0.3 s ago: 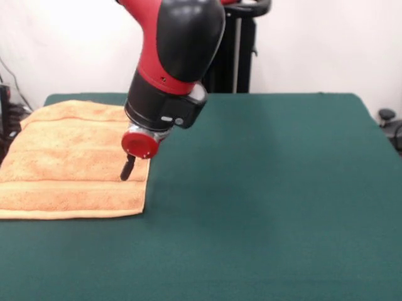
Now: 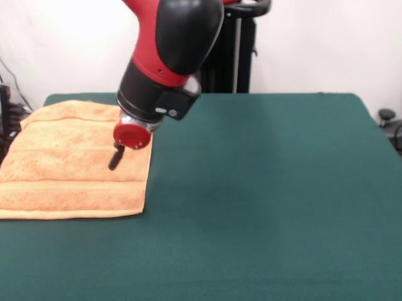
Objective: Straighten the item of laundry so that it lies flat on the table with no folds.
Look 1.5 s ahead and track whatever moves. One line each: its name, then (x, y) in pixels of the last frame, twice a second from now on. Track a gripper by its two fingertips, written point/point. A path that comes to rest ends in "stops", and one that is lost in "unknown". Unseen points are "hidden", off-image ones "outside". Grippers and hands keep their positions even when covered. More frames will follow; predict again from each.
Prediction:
gripper: (108, 164)/(112, 149) (75, 122)/(80, 106) outside outside

